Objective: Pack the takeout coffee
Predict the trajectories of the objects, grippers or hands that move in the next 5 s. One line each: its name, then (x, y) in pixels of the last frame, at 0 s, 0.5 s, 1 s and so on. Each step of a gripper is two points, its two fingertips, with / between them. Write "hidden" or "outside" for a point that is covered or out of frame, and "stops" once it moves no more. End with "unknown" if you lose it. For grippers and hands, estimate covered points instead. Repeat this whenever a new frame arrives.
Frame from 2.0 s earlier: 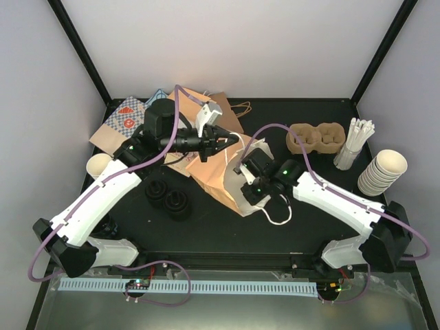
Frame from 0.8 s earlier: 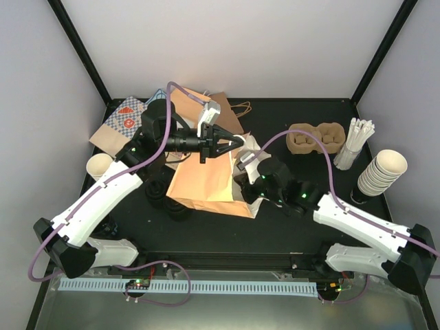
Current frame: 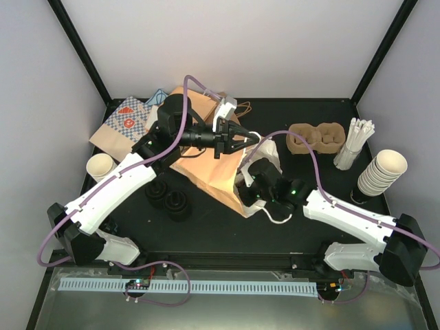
orange paper bag with white handles: (228, 172) (240, 165) (242, 166) (247, 180) (251, 183) (259, 182) (264, 184) (254, 196) (266, 193) (255, 212) (235, 199)
robot's left gripper: (258, 139)/(258, 139) (254, 132)/(254, 132) (258, 138)/(258, 139) (264, 145)/(264, 146) (268, 145)/(268, 145) (265, 136)/(265, 136) (247, 127)/(247, 127) (238, 129)/(238, 129) (238, 124)/(238, 124) (233, 146)/(234, 146) (232, 146)/(232, 146)
robot's right gripper: (237, 186)/(237, 185) (248, 183)/(249, 183) (247, 178)/(247, 178) (240, 179)/(241, 179) (236, 185)/(236, 185) (251, 192)/(252, 192) (264, 183)/(265, 183) (260, 164)/(260, 164) (269, 142)/(270, 142) (272, 144)/(276, 143) (269, 143)/(274, 141)

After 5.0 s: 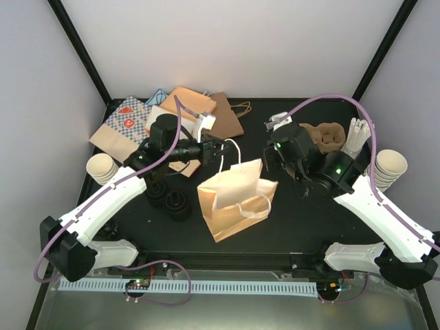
orange paper bag with white handles: (235, 199) (237, 201) (235, 199) (234, 198) (234, 199) (235, 199) (235, 199) (236, 199) (237, 190) (238, 177) (243, 164)
robot's left gripper: (232, 145)/(232, 146) (231, 148)/(231, 148) (228, 149)/(230, 150) (217, 143)/(225, 149) (204, 151)/(216, 162) (193, 158)/(210, 173) (207, 168)/(219, 180) (214, 172)/(222, 180) (218, 170)/(218, 170) (222, 157)/(222, 158) (227, 139)/(228, 139)
robot's right gripper: (269, 143)/(274, 141) (273, 141)/(286, 137) (267, 156)/(287, 151) (263, 165)/(284, 162) (268, 172)/(290, 169) (276, 179)/(299, 176) (279, 192)/(302, 190) (276, 198)/(298, 196) (276, 197)/(298, 197) (288, 192)/(310, 195) (290, 192)/(312, 194)

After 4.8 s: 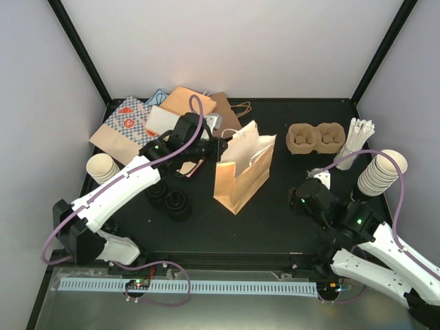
orange paper bag with white handles: (243, 167) (243, 158) (243, 154) stops
robot's left gripper: (226, 145)/(226, 145) (222, 141)/(238, 141) (166, 152)/(191, 156) (150, 177)/(177, 178) (162, 179)/(186, 182) (169, 178)/(192, 183) (171, 175)/(193, 184) (170, 174)/(192, 185) stops
robot's right gripper: (290, 192)/(311, 194) (290, 191)/(312, 193) (287, 184)/(309, 185) (279, 183)/(308, 184) (281, 179)/(310, 183) (299, 150)/(319, 161) (296, 132)/(312, 141) (286, 133)/(301, 133) (289, 135)/(299, 134) (290, 140)/(298, 139) (291, 141)/(296, 140)

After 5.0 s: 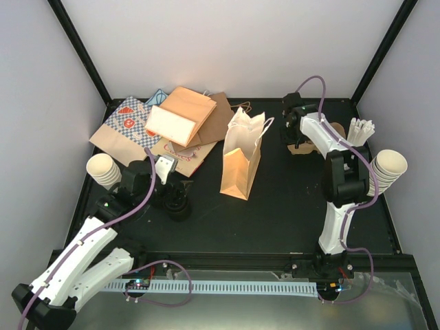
brown pulp cup carrier: (316, 138) (316, 138) (316, 138) (316, 138) (316, 138) (316, 138) (316, 138) (317, 138) (318, 131) (322, 115) (299, 145)
robot's right gripper: (291, 141)/(296, 140) (294, 138)/(298, 137) (305, 121)/(308, 121) (306, 120)/(310, 120) (306, 122)/(311, 122) (293, 133)/(304, 132) (290, 138)/(300, 137) (296, 139)/(299, 138) (304, 131)/(306, 130) (306, 116)/(307, 115) (280, 154)/(281, 153)

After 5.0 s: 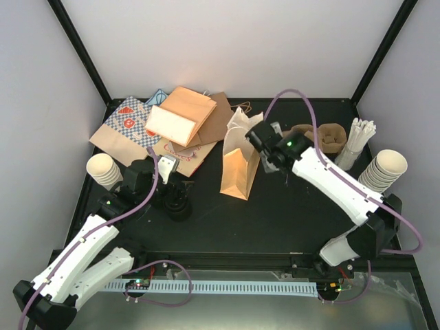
orange paper bag with white handles: (243, 154) (248, 162) (245, 174) (243, 173) stops
brown pulp cup carrier: (297, 147) (281, 190) (268, 211) (267, 212) (267, 212) (266, 212) (264, 212) (260, 215) stops
robot's right gripper: (280, 156)/(281, 156) (270, 198)/(271, 197) (249, 220)/(262, 213) (251, 213)/(273, 205) (257, 210)/(279, 207) (254, 213)/(272, 208) (253, 214)/(273, 210) (249, 221)/(268, 217) (253, 217)/(276, 211) (252, 220)/(272, 213) (252, 218)/(266, 213)

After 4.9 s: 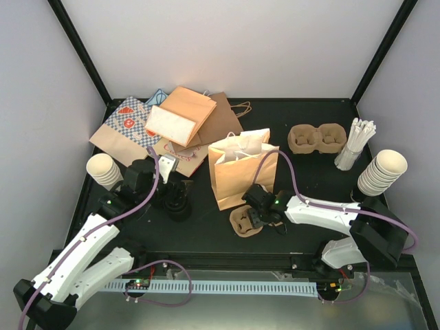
brown pulp cup carrier: (258, 217) (258, 217) (258, 217) (259, 216) (260, 213) (264, 200) (278, 177) (296, 156) (295, 147) (290, 143) (285, 138)
robot's left gripper: (169, 172)/(192, 183) (169, 172)/(192, 183) (169, 172)/(192, 183) (169, 172)/(192, 183) (169, 172)/(192, 183) (169, 172)/(192, 183) (165, 154)/(190, 166) (190, 134)/(209, 154) (222, 127)/(234, 151) (236, 127)/(237, 129) (236, 124)/(237, 124)
robot's right gripper: (252, 218)/(266, 213) (255, 214)/(265, 211) (255, 217)/(271, 211) (253, 219)/(265, 214) (256, 215)/(264, 212) (259, 202)/(268, 199) (272, 179)/(282, 176) (295, 153)/(305, 151) (302, 149)/(313, 146) (290, 140)/(301, 137) (280, 139)/(291, 136)

